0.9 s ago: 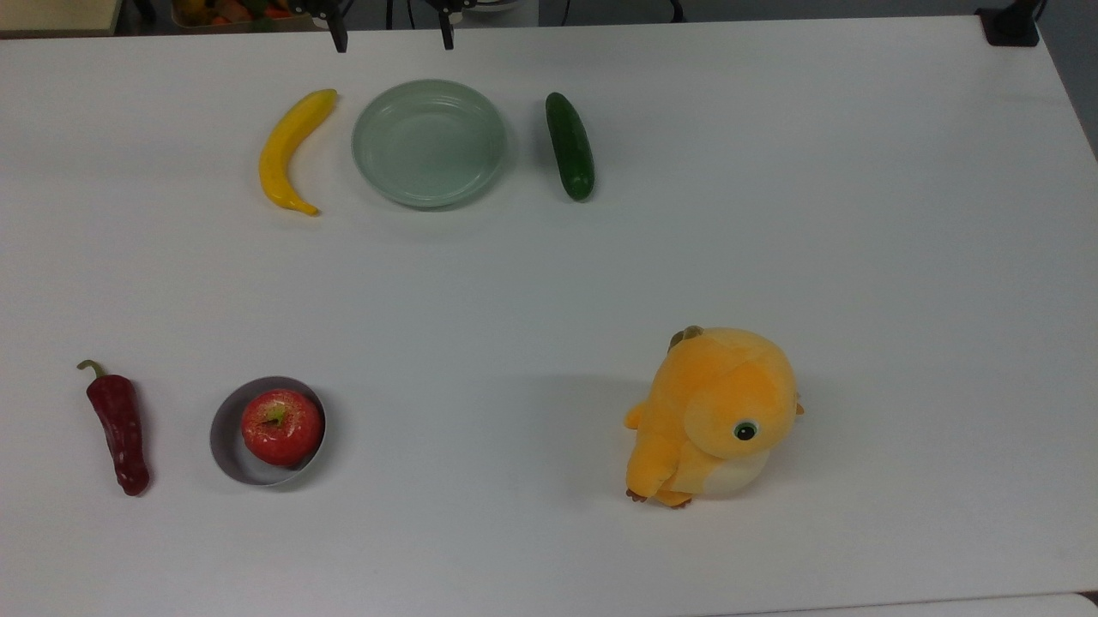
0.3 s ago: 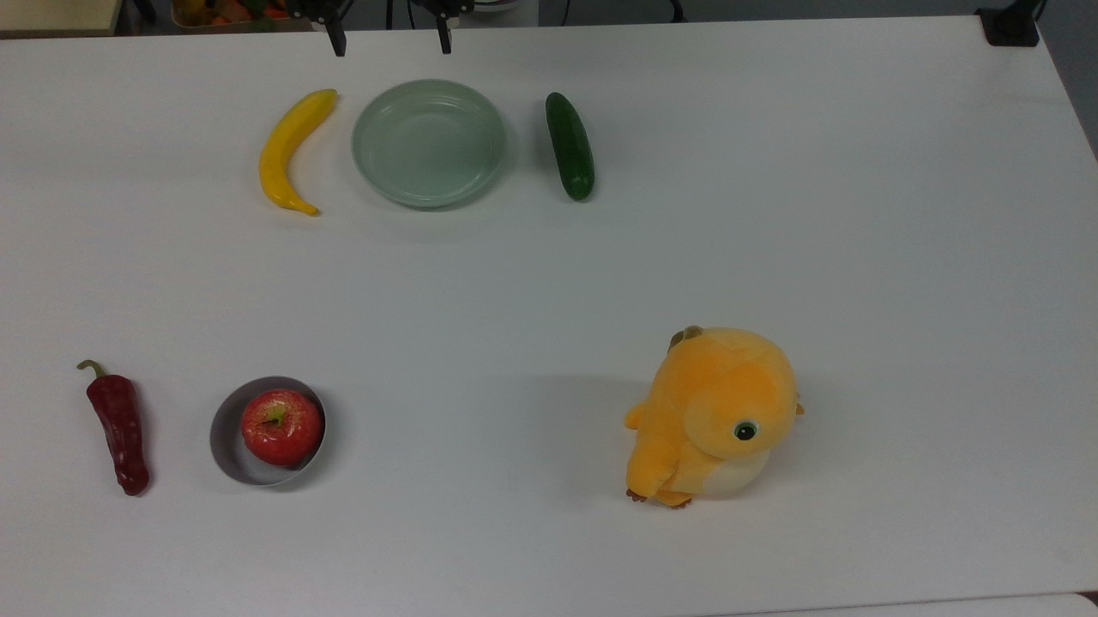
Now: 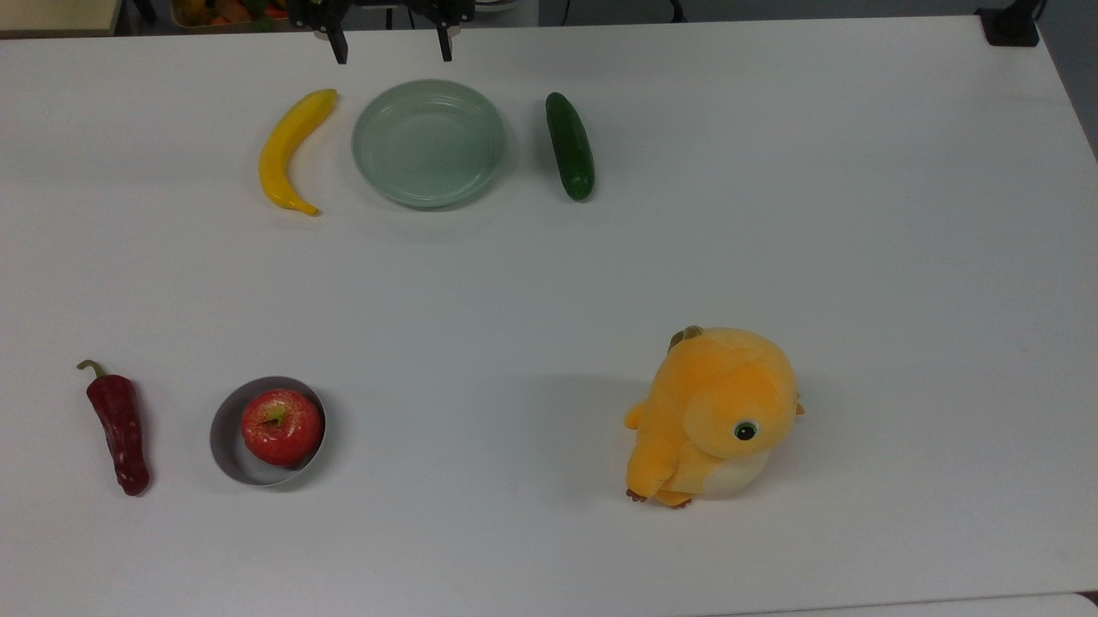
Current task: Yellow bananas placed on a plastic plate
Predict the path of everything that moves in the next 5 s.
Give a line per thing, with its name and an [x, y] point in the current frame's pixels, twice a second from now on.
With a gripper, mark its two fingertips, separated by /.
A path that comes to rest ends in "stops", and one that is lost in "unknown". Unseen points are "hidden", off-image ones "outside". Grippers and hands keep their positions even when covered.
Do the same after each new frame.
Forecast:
yellow banana: [290, 151] [290, 151] [290, 151] [290, 151] [290, 151] [290, 151] [290, 151] [296, 154] [288, 147] [239, 83] [241, 3]
gripper: [348, 54]/[442, 51] [371, 87]/[461, 82] [341, 110]/[424, 111] [214, 70]/[291, 74] [170, 93]/[239, 98] [201, 125]/[265, 130] [232, 167]/[296, 169] [251, 177]/[302, 177] [257, 175]/[280, 174] [210, 121]/[233, 117] outside

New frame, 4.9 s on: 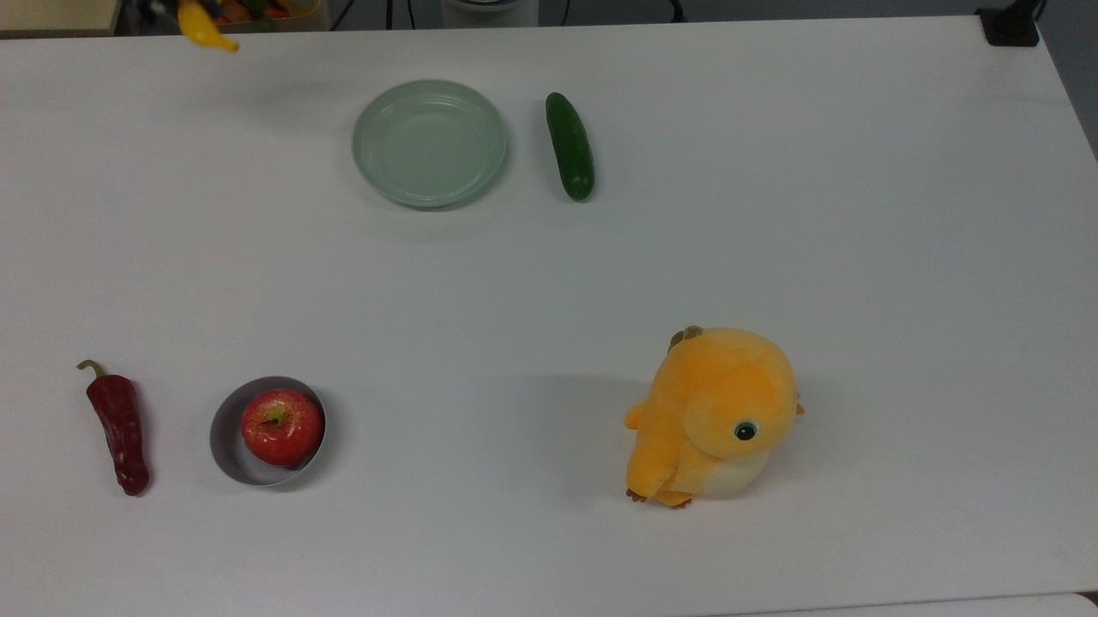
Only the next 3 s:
yellow banana: [208, 2] [352, 11] [400, 61] [415, 118] [419, 143] stops
gripper: [189, 19]/[215, 12] outside [380, 87]/[405, 82] [381, 161]/[405, 157] [383, 168]/[418, 163] [351, 148]/[424, 141] [313, 18]/[406, 20]

